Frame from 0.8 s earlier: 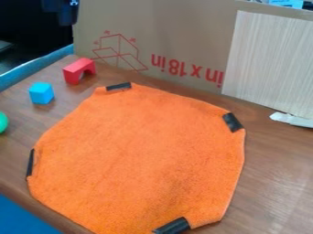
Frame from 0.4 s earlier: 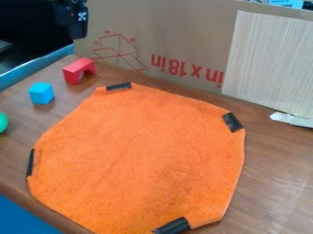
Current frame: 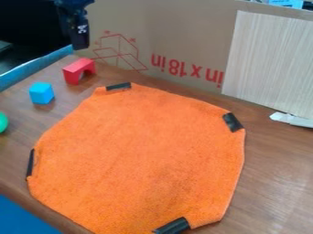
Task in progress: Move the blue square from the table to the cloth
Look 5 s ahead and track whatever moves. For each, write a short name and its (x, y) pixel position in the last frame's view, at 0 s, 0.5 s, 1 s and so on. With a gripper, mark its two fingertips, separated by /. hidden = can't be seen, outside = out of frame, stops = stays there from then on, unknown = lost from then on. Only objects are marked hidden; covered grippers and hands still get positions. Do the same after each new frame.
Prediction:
blue cube: (42, 93) (42, 93) (42, 93) (42, 93) (42, 93) (42, 93) (42, 94) (44, 95) (54, 97) (65, 100) (76, 114)
black gripper: (68, 35)/(81, 48) (46, 53)/(60, 65) (25, 62)/(42, 74) (16, 70)/(37, 81) (20, 76)/(43, 85) (26, 82)/(50, 90) (32, 86)/(55, 94) (36, 88)/(55, 96) (46, 89)/(64, 98) (57, 91)/(75, 102) (68, 104)/(84, 117)

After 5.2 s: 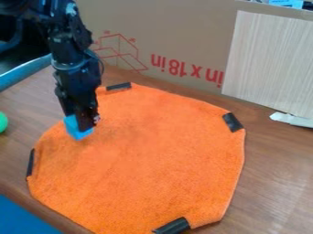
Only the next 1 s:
blue cube: (79, 127) (86, 137) (87, 141)
black gripper: (71, 116)/(87, 129) (77, 125)/(93, 141) (72, 126)/(91, 146)

